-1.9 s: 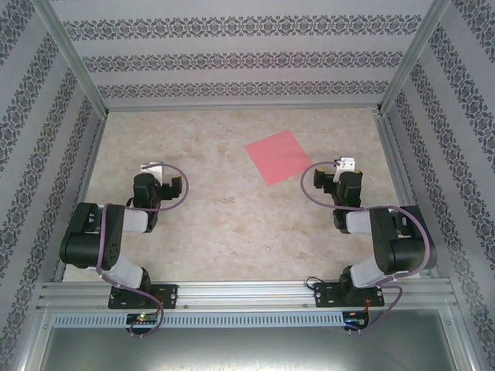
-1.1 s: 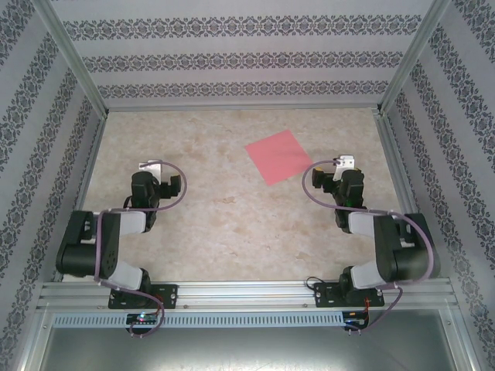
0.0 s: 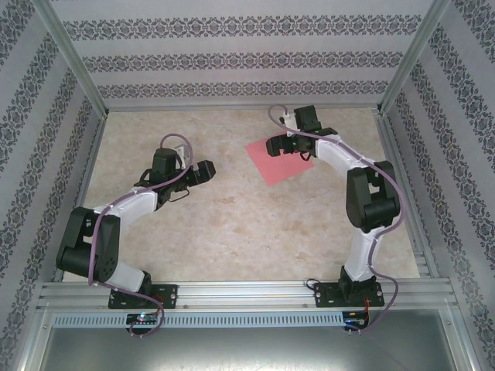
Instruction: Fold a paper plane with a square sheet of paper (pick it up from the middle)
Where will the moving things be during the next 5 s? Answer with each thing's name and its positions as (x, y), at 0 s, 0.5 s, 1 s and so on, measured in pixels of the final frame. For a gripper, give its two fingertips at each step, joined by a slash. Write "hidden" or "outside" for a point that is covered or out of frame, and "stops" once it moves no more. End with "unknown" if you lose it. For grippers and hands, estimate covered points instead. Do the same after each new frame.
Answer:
pink square paper sheet: (279, 157) (279, 157) (279, 157) (278, 158) (273, 161) (269, 175) (265, 190) (263, 198) stops
robot's left gripper: (193, 175)/(213, 168) (197, 181)/(217, 174) (196, 184)/(217, 177) (195, 188)/(216, 182) (192, 191)/(213, 186) (190, 196)/(211, 191) (189, 202)/(211, 197) stops
robot's right gripper: (272, 147)/(294, 142) (275, 159)/(295, 151) (269, 162)/(289, 154) (271, 168)/(291, 160) (263, 171)/(283, 164) (257, 185)/(279, 181) (247, 203)/(271, 203) (255, 202)/(279, 202) (254, 194)/(277, 195) stops

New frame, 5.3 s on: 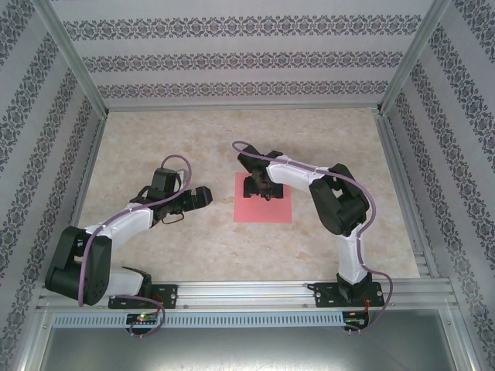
pink square paper sheet: (263, 198) (261, 196) (261, 196) (262, 196) (262, 196) (261, 196) (259, 194) (248, 185) (246, 194) (248, 200) (252, 204)
robot's left gripper: (188, 202)/(210, 197) (188, 202)/(210, 197) (188, 204)/(210, 198) (188, 204)/(210, 198) (189, 205)/(211, 200) (189, 206)/(211, 201) (190, 205)/(212, 200) (183, 194)/(206, 189) (200, 191)/(219, 185) (227, 201)/(239, 197) (241, 202)/(248, 200)
robot's right gripper: (253, 194)/(274, 195) (252, 194)/(272, 195) (252, 194)/(272, 194) (251, 196)/(272, 197) (252, 196)/(271, 197) (254, 196)/(269, 196) (258, 196)/(265, 196) (249, 183)/(253, 183) (247, 191)/(250, 192) (255, 200)/(259, 202) (257, 203)/(261, 205)

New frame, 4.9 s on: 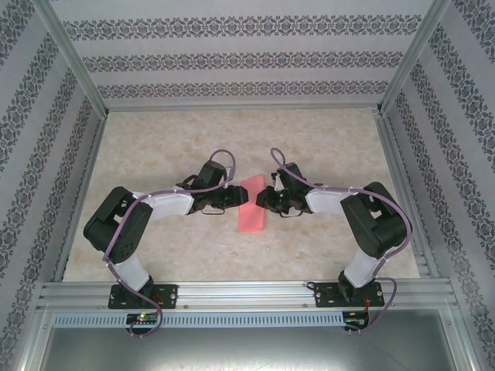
robot's left gripper: (239, 201)/(248, 199) (244, 202)/(251, 201) (244, 204)/(251, 203) (244, 204)/(251, 203) (244, 204)/(251, 203) (244, 204)/(251, 203) (244, 203)/(253, 202) (238, 195)/(248, 194) (229, 192)/(239, 191) (227, 193)/(238, 192) (234, 196)/(242, 195)

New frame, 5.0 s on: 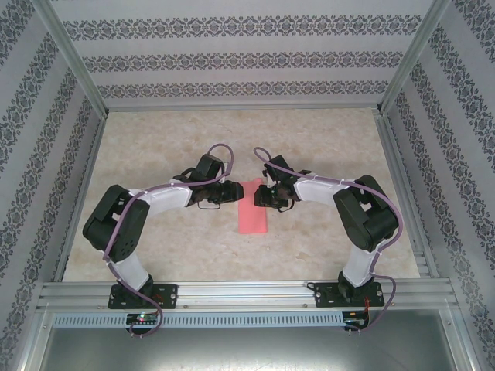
robot's left gripper: (234, 196)/(242, 195) (238, 199)/(246, 197) (243, 205)/(248, 204) stops
robot's right gripper: (257, 203)/(264, 204) (257, 203)/(264, 204) (257, 202)/(264, 204) (257, 202)/(264, 203) (265, 198)/(275, 201) (256, 201)/(260, 203) (258, 204)/(261, 206) (258, 197)/(259, 198) (262, 196)/(262, 196) (266, 191)/(266, 191) (260, 187)/(260, 187)

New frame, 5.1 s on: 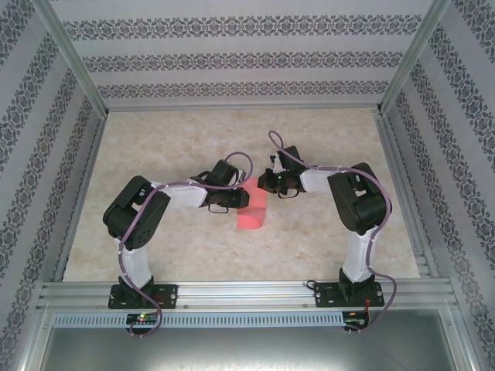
robot's right gripper: (260, 185)/(260, 186) (261, 183)/(261, 183) (263, 176)/(263, 177) (270, 173)/(271, 173) (253, 197)/(254, 197) (257, 207)/(257, 208) (261, 215)/(261, 216) (252, 214)/(253, 215) (257, 224)/(258, 224) (256, 221)/(256, 222) (250, 227)/(251, 227)

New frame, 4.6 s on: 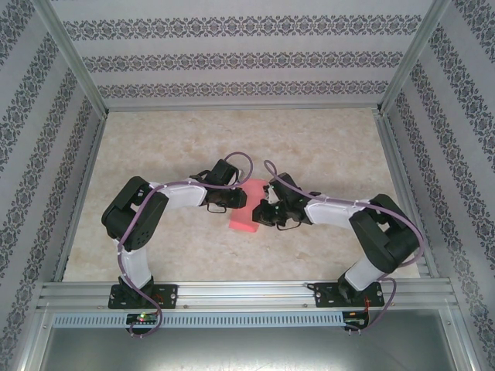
robot's right gripper: (253, 220)/(254, 220) (250, 227)/(251, 228) (256, 236)/(257, 236) (253, 225)/(254, 226) (263, 232)/(264, 232) (263, 197)/(270, 201) (260, 192)/(268, 196) (259, 191)/(266, 196) (254, 186)/(261, 191) (250, 188)/(256, 191) (252, 189)/(253, 189)

